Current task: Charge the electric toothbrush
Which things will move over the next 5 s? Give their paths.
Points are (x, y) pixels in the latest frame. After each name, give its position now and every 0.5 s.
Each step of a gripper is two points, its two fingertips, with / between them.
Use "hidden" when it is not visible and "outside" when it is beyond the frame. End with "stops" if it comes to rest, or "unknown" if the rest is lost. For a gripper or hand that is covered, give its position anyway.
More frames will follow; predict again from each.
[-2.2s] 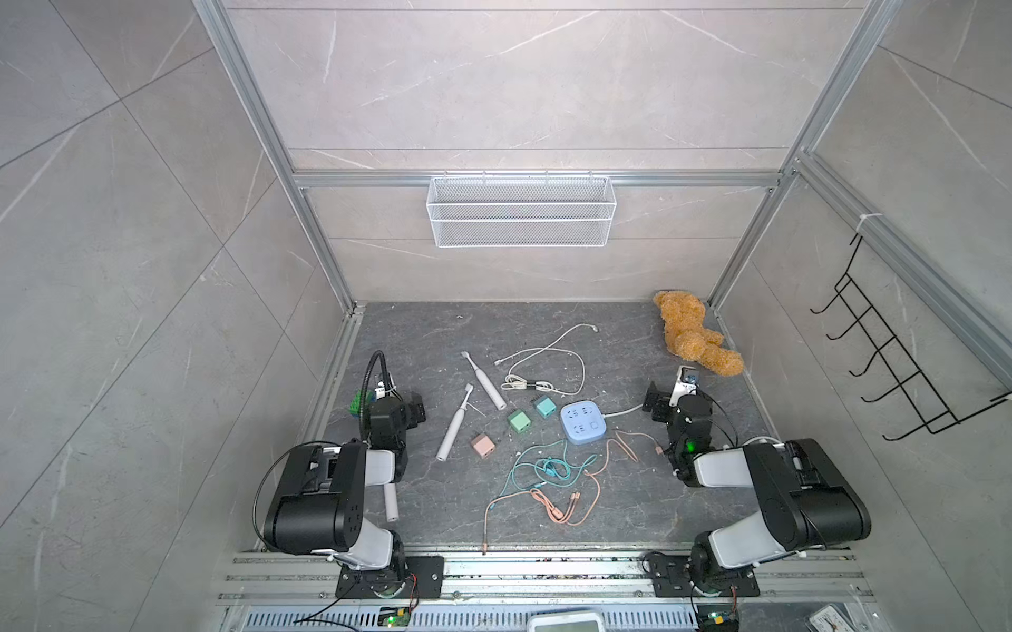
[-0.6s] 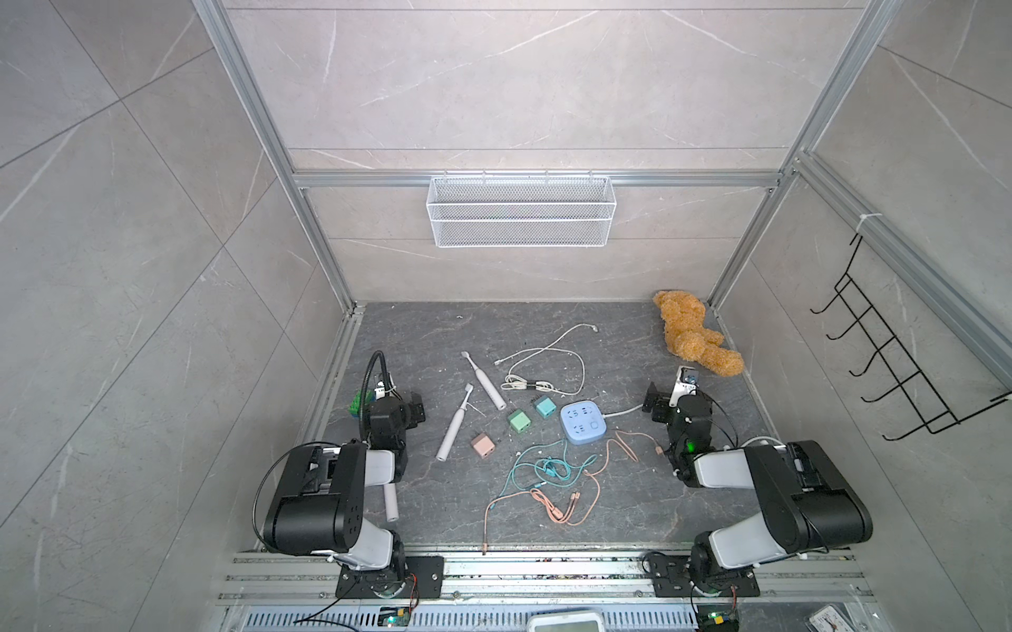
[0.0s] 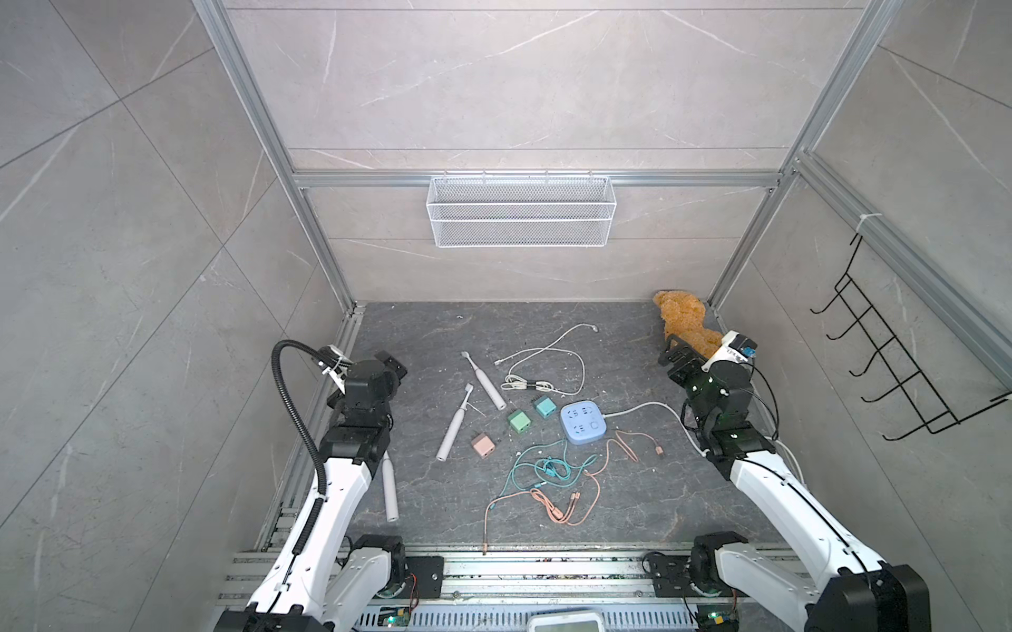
robot's left gripper: (349, 383)/(382, 352) (377, 415)/(410, 385) (404, 416)/(438, 393) (412, 417)/(445, 395) (417, 429)/(448, 404) (424, 443)/(451, 415) (434, 446)/(461, 420) stops
robot's right gripper: (672, 336)/(702, 358) (611, 372)/(644, 384) (570, 409)/(606, 409) (550, 442)/(587, 435) (591, 421)/(632, 420) (587, 410)/(624, 414) (550, 380)/(582, 384) (561, 329)/(588, 339) (558, 322)/(580, 334) (566, 337)/(573, 341) (551, 330)/(552, 330)

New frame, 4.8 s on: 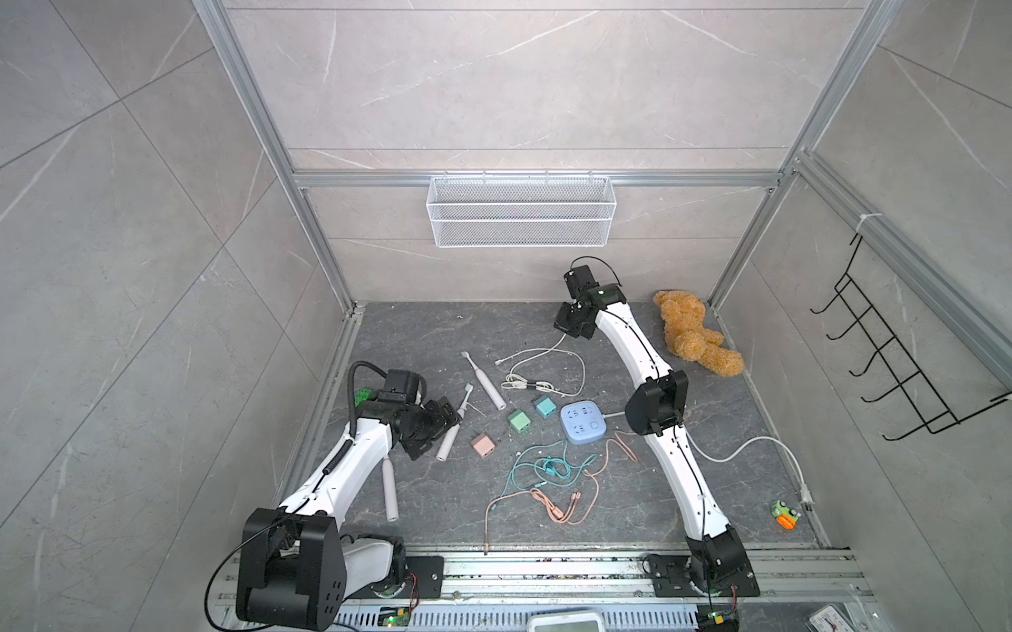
white charging cable: (542, 373) (531, 381) (527, 398) (527, 411) stops
robot's left gripper: (432, 443)/(460, 418) (423, 419)/(449, 391) (411, 403)/(426, 368) (443, 397)/(446, 363) (483, 414)/(487, 384) (490, 403)/(492, 390) (491, 399)/(491, 395) (489, 396)/(489, 395) (487, 414)/(488, 412) (490, 414)/(491, 412) (489, 417)/(494, 406)
robot's right gripper: (565, 330)/(566, 330) (511, 343)/(512, 343) (504, 360)/(505, 359) (523, 410)/(524, 409) (513, 437)/(514, 436) (510, 441)/(511, 441) (513, 447)/(514, 446) (518, 447)/(531, 431) (490, 440)/(500, 419) (485, 423)/(490, 414) (487, 417)/(488, 415)

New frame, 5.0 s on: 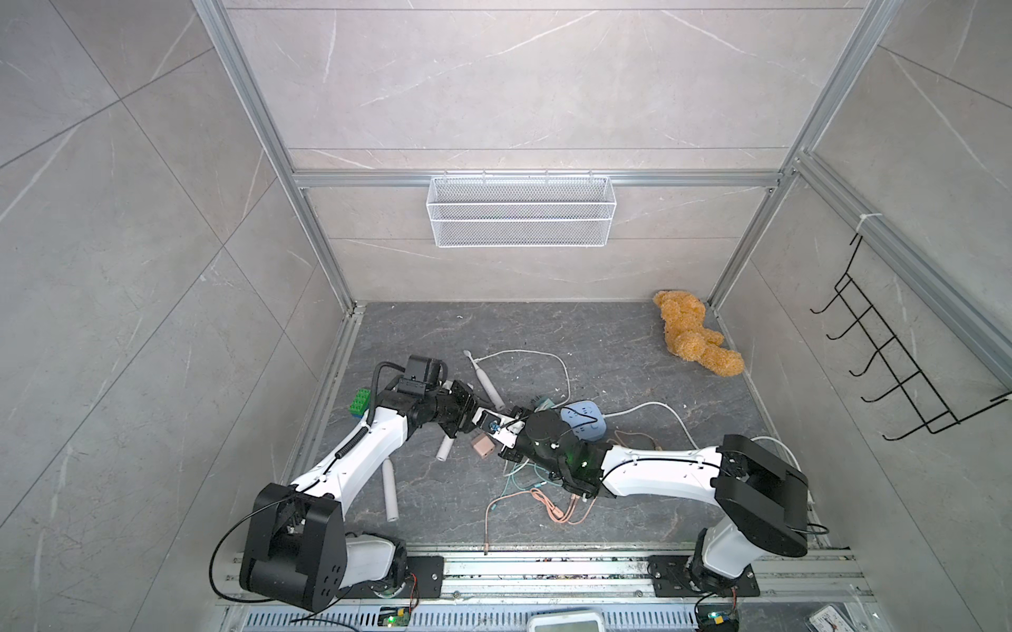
pink charger cube: (484, 446) (484, 446) (484, 446) (484, 446) (484, 446) (481, 447) (480, 447) (482, 442) (494, 423) (501, 430) (501, 430)
robot's left gripper: (489, 417)/(494, 406) (467, 438)/(485, 406) (468, 455)/(491, 427) (471, 463)/(494, 437) (474, 460)/(493, 439) (470, 458)/(489, 440) (473, 455)/(489, 442) (477, 449)/(489, 438) (494, 431)/(505, 418) (503, 436)/(512, 421) (502, 442)/(511, 427)
robot's right gripper: (487, 417)/(489, 415) (524, 421)/(526, 419) (534, 445)/(535, 443) (535, 456)/(536, 454) (538, 456)/(539, 454) (536, 457)/(537, 455) (535, 459)/(536, 457) (534, 459)/(535, 457) (520, 444)/(521, 442) stops

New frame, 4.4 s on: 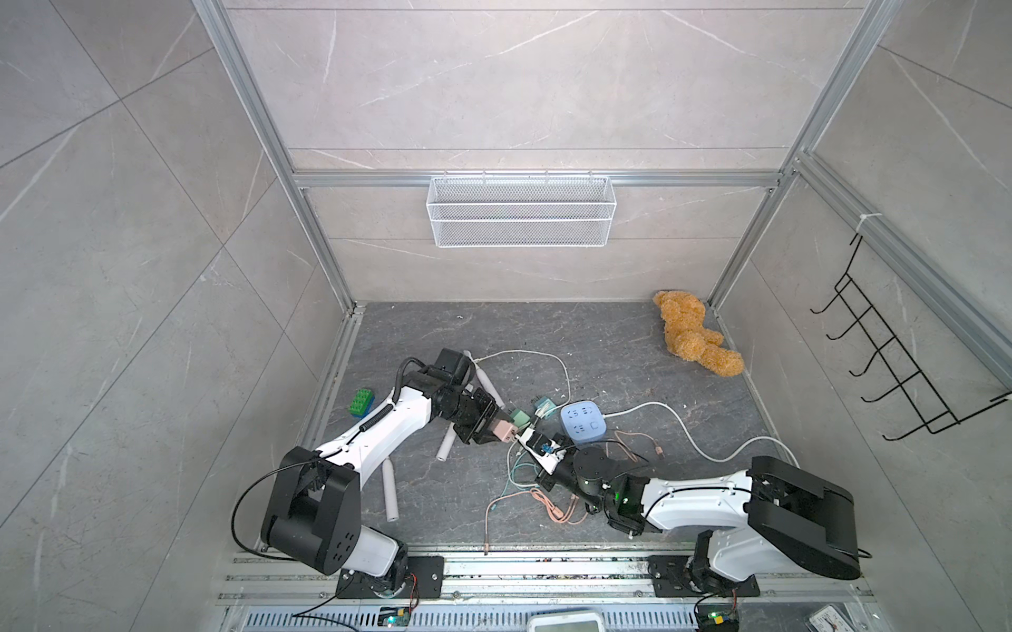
pink charger cube: (501, 430) (501, 430) (500, 431) (499, 431) (498, 429) (498, 426) (498, 423) (499, 420) (503, 415) (496, 414) (493, 403)
robot's left gripper: (502, 436)/(511, 421) (502, 442)/(511, 427) (502, 441)/(511, 426) (502, 440)/(511, 425) (501, 438)/(510, 423) (501, 435)/(510, 420) (502, 429)/(510, 414) (502, 428)/(511, 414) (505, 421)/(514, 407) (495, 422)/(504, 407) (490, 407)/(497, 397)

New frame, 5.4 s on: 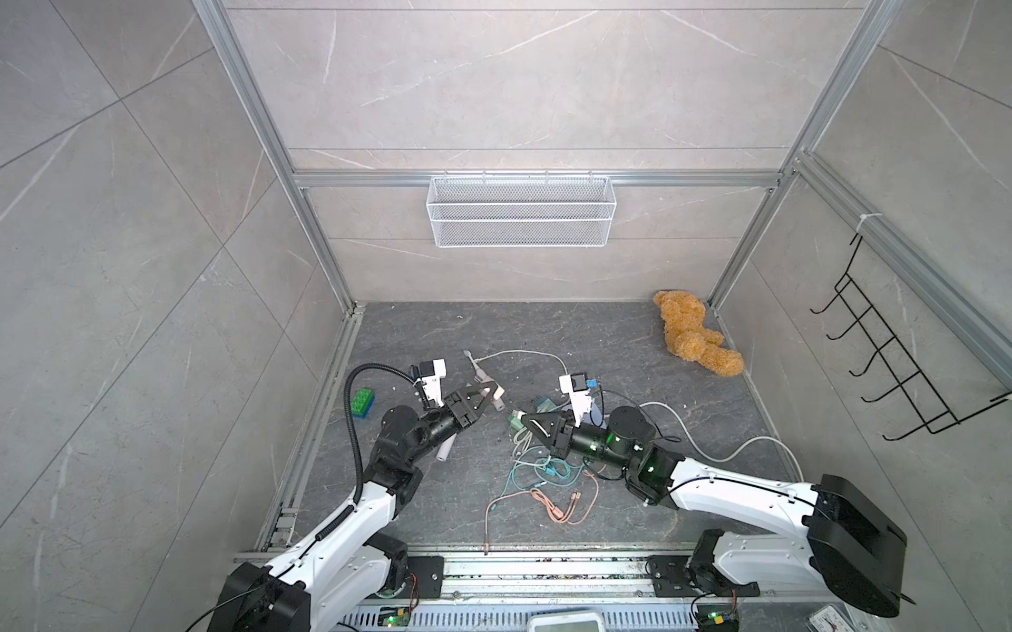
robot's right gripper: (522, 419)/(523, 418) (524, 406)/(524, 406) (527, 399)/(527, 398) (519, 395)/(519, 396) stops

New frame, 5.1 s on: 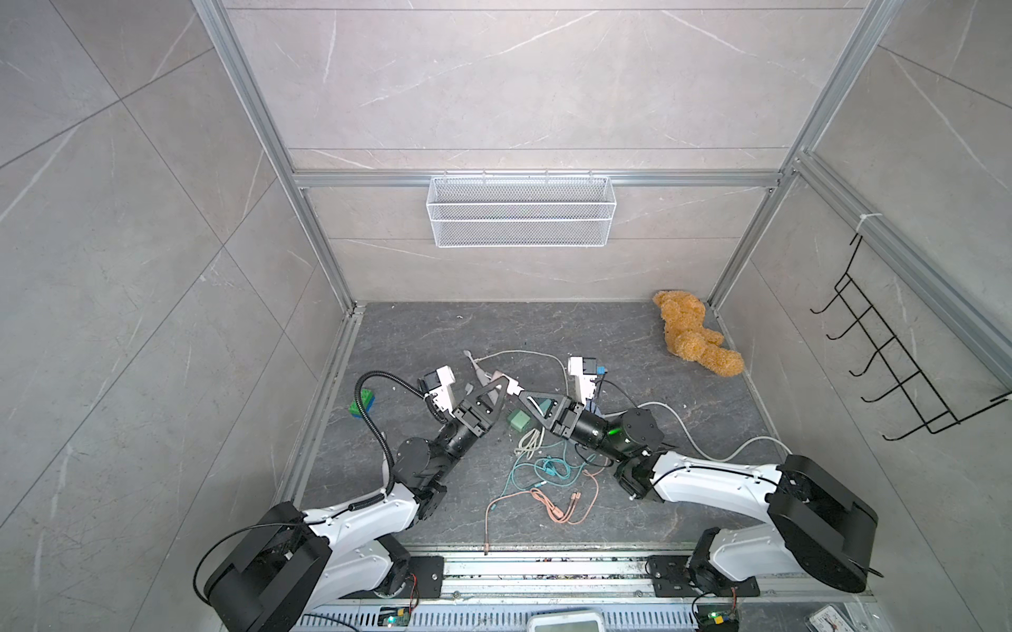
pink charger cube: (503, 382) (501, 386) (500, 390) (504, 393) (506, 390) (522, 387) (569, 406) (589, 409) stops
robot's left gripper: (511, 383)/(509, 382) (516, 392)/(517, 389) (501, 392)/(501, 381) (507, 398)/(506, 385) (509, 395)/(507, 382) (490, 404)/(490, 372) (465, 404)/(483, 376) (456, 415)/(481, 391) stops
robot's right gripper: (519, 395)/(519, 395) (527, 400)/(530, 395) (522, 419)/(536, 401) (503, 406)/(517, 390) (503, 399)/(512, 390) (522, 394)/(530, 387) (571, 413)/(582, 408) (590, 415)/(601, 412) (587, 405)/(597, 402) stops

